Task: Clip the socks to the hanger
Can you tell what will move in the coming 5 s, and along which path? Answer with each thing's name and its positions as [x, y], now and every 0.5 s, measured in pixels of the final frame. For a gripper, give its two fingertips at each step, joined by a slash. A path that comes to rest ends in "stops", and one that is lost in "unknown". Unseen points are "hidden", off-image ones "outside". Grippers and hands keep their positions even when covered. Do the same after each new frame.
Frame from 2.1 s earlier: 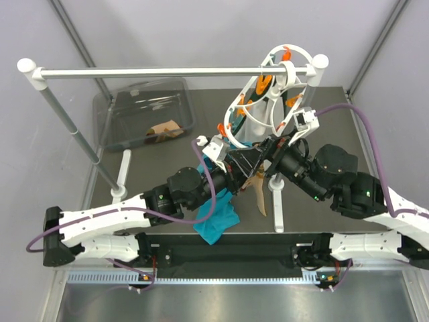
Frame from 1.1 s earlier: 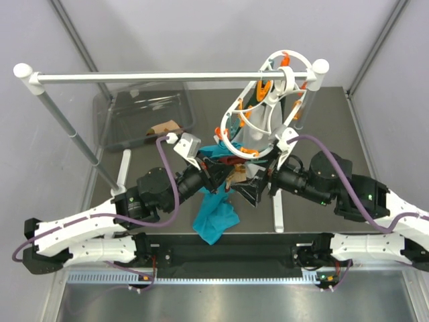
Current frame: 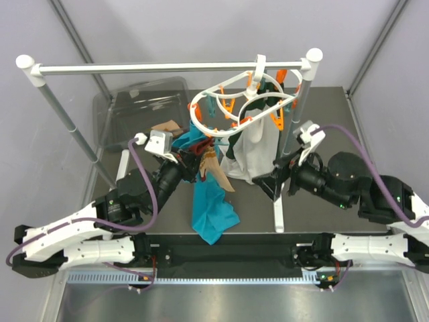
robot's left gripper: [202, 147]/[203, 147] [193, 144]/[194, 144] [198, 146]/[198, 146] [199, 147]/[199, 147] [199, 147]/[199, 147] [200, 148]/[200, 148] stops
robot's right gripper: [252, 177]/[272, 161] [236, 149]/[254, 135] [242, 137]/[259, 123] [230, 137]/[247, 123] [225, 133]/[246, 123] [243, 127]/[260, 119] [234, 142]/[253, 126] [238, 137]/[253, 123] [238, 135]/[250, 121] [237, 134]/[246, 122] [235, 129]/[240, 123]

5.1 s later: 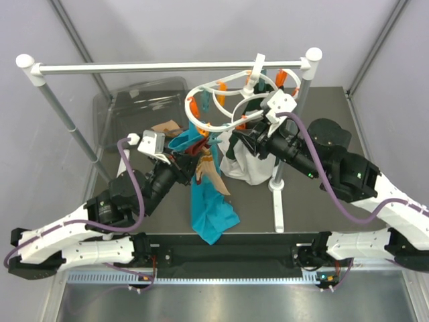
white round clip hanger: [242, 99] [240, 92] [239, 84] [239, 82] [240, 82] [240, 83] [241, 84] [240, 86] stops
striped tan and maroon sock: [206, 164] [210, 157] [214, 150] [209, 151] [208, 152] [213, 156] [216, 158] [214, 159] stops
teal sock: [206, 183] [206, 177] [206, 171] stops
robot's left gripper: [199, 151]/[200, 151] [179, 152]/[189, 154] [194, 165]/[199, 168] [207, 160]/[217, 162] [193, 149]/[204, 150] [166, 167]/[173, 167] [151, 156]/[158, 153] [154, 130]/[163, 124] [152, 123]/[159, 114] [152, 134]/[158, 125] [155, 134]/[161, 124]
robot's right gripper: [235, 129]/[239, 123] [225, 125]/[230, 121] [218, 118]/[223, 116] [216, 116]/[222, 115] [218, 116]/[224, 116] [219, 117]/[225, 116] [224, 119]/[229, 118] [221, 122]/[226, 121] stops

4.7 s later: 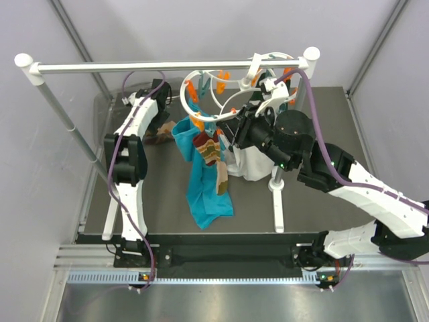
striped tan and maroon sock: [162, 132] [162, 134] [162, 138] [167, 142] [168, 141] [169, 138] [168, 133] [166, 135] [165, 135] [163, 130] [163, 136]
robot's left gripper: [154, 134]/[160, 125] [154, 136]/[161, 124] [154, 139]/[159, 126] [156, 147]/[160, 137] [159, 143]/[159, 143] [174, 132]/[174, 132] [163, 123]/[172, 116] [155, 135]/[160, 128] [160, 137]/[160, 137] [158, 128]/[158, 128] [158, 127]/[158, 127]

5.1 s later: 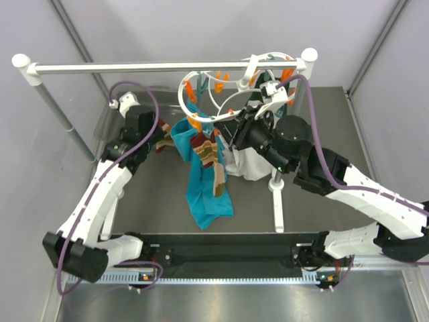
white round clip hanger: [237, 87] [237, 89] [237, 90] [237, 90] [241, 98] [241, 101] [239, 103] stops
striped tan and maroon sock: [210, 160] [213, 164] [213, 164] [213, 164] [218, 170] [218, 173] stops
striped tan and maroon sock: [163, 137] [170, 179] [193, 193] [215, 183] [220, 177] [221, 181] [222, 184] [222, 182] stops
teal sock: [202, 170] [204, 172] [204, 172] [204, 172] [206, 178] [206, 179] [206, 181] [207, 186] stops
robot's left gripper: [159, 128]/[159, 128] [167, 154]/[167, 154] [188, 180]/[188, 180] [215, 170]/[215, 170] [221, 160]/[221, 160] [222, 161]/[222, 161] [221, 166]/[221, 166] [221, 163]/[221, 163] stops
robot's right gripper: [216, 123]/[221, 122] [220, 126]/[224, 125] [220, 127]/[224, 125] [219, 127]/[224, 126] [226, 136]/[231, 134] [225, 140]/[230, 138] [225, 144]/[229, 141] stops

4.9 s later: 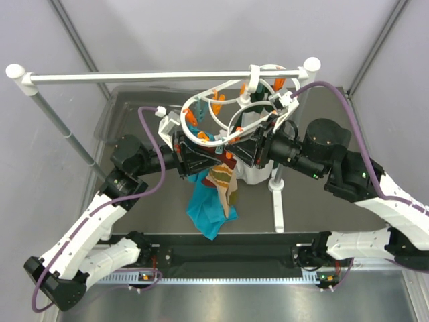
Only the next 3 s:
striped tan and maroon sock: [221, 174] [220, 174] [219, 174] [219, 170] [224, 164] [235, 167] [241, 170]
striped tan and maroon sock: [222, 179] [221, 177] [219, 176] [221, 174] [238, 170] [247, 170] [250, 170]
robot's left gripper: [221, 160]/[221, 160] [221, 158]/[221, 158] [218, 156]/[218, 156] [218, 154]/[218, 154] [217, 154]/[219, 163] [199, 176]/[203, 182] [177, 191]/[185, 190]
robot's right gripper: [226, 146]/[230, 143] [225, 147]/[228, 144] [225, 146]/[228, 143] [223, 153]/[230, 147] [225, 172]/[244, 156] [257, 184]/[276, 170] [263, 196]/[283, 192]

